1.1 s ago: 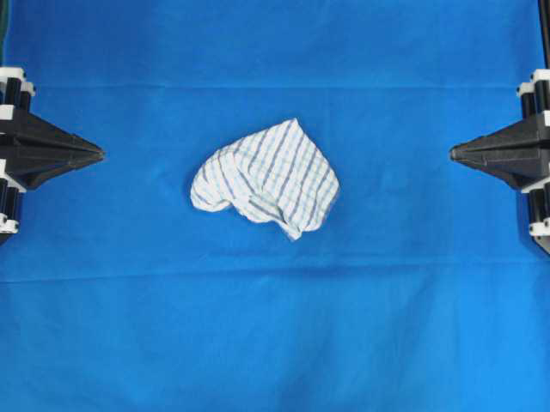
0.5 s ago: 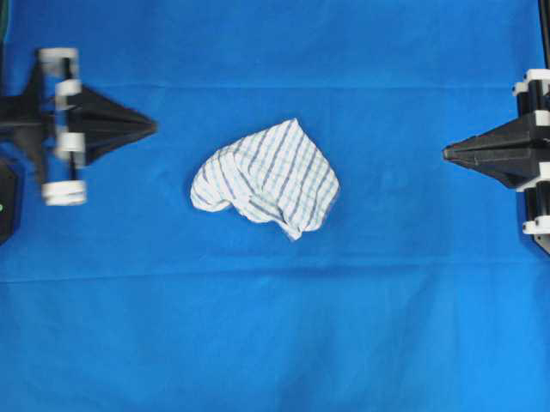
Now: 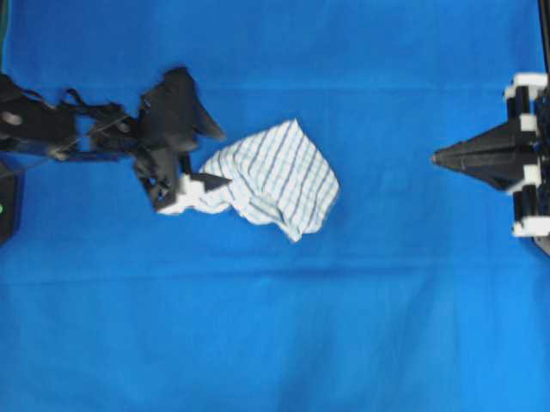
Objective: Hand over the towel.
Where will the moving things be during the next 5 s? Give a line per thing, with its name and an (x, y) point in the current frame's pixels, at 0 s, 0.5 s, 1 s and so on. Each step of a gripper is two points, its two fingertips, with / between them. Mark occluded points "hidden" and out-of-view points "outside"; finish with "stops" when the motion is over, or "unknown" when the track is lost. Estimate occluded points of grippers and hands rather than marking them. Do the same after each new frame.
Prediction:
blue-striped white towel: (268, 178) (270, 178) (258, 172) (217, 154) (200, 154) (204, 155) (194, 157) (173, 158) (207, 156) (283, 152) (300, 151)
robot's left gripper: (238, 128)/(243, 185) (250, 152)/(254, 194) (249, 148)/(250, 153) (168, 108)/(168, 114) (163, 113)/(163, 119) (171, 116)/(171, 123) (174, 118)/(174, 124) (174, 117)/(174, 124) (153, 73)/(154, 154) (87, 72)/(84, 155) (82, 74)/(79, 156)
robot's right gripper: (438, 137)/(438, 117) (426, 141)/(427, 122) (426, 141)/(427, 121) (430, 135)/(430, 115) (412, 131)/(413, 111) (291, 149)/(298, 72) (162, 147)/(174, 76) (163, 118)/(167, 98) (194, 120)/(198, 99) (321, 115)/(323, 93) (328, 116)/(330, 93)

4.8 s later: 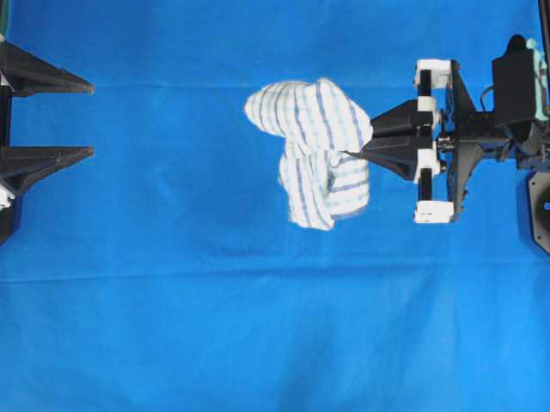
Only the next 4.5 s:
blue-striped white towel: (315, 148) (280, 155) (262, 179) (260, 185) stops
robot's left gripper: (82, 74)/(79, 156) (83, 74)/(80, 156) (91, 79)/(89, 159) (96, 80)/(93, 160) (96, 80)/(94, 160) (96, 81)/(94, 161) (97, 83)/(95, 162) (81, 82)/(77, 163) (27, 95)/(23, 172) (39, 104)/(42, 172)
robot's right gripper: (335, 114)/(337, 91) (292, 119)/(295, 98) (253, 154)/(256, 137) (259, 160)/(262, 144) (253, 170)/(263, 113) (289, 130)/(298, 57) (326, 129)/(334, 52) (360, 129)/(368, 52) (475, 151)/(479, 75) (482, 179)/(484, 115)

